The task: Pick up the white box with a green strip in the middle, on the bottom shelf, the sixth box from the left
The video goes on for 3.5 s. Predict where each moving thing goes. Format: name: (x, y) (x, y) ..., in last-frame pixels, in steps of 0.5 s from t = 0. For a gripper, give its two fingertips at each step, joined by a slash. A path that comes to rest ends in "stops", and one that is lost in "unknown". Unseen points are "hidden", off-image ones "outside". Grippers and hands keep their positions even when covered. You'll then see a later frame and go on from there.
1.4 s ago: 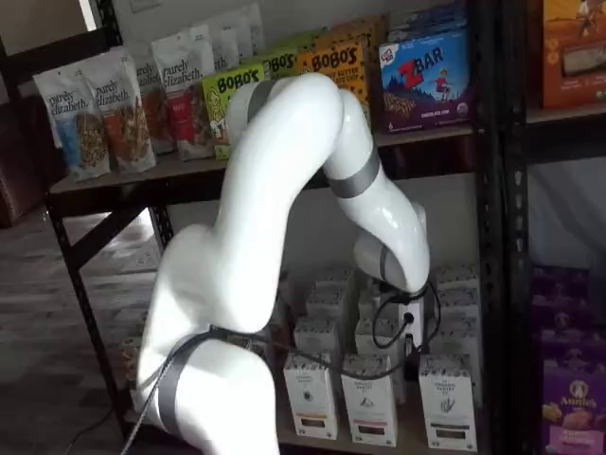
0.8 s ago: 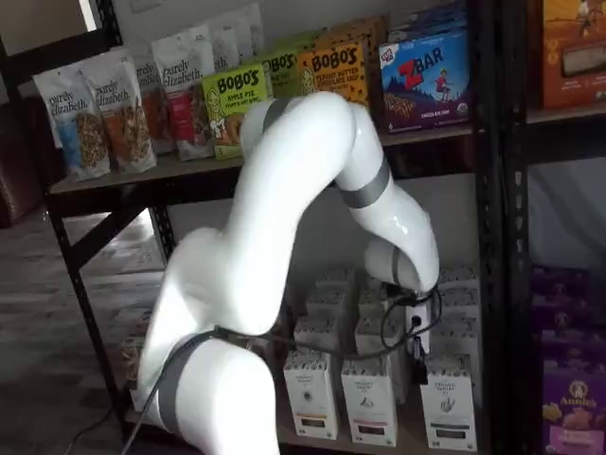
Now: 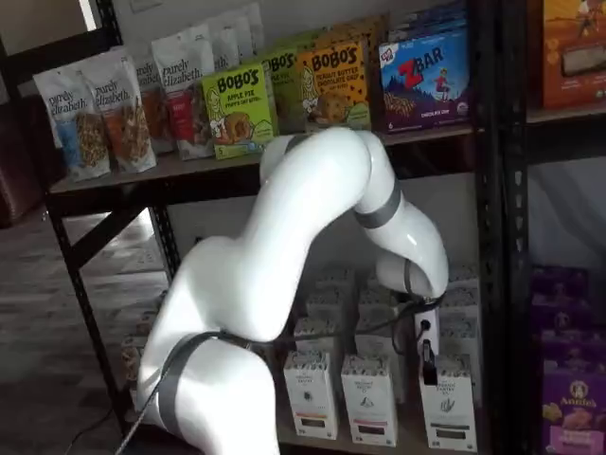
white box with green strip: (448, 404) (448, 404) (448, 404) (448, 404) (448, 404) (447, 404) (439, 404) (421, 399)
gripper: (431, 374)/(432, 343) (438, 382)/(438, 352) (438, 386)/(438, 356) (438, 384)/(438, 360) (437, 382)/(437, 364) (437, 382)/(437, 363) (429, 383)/(429, 362) (411, 377)/(412, 355)

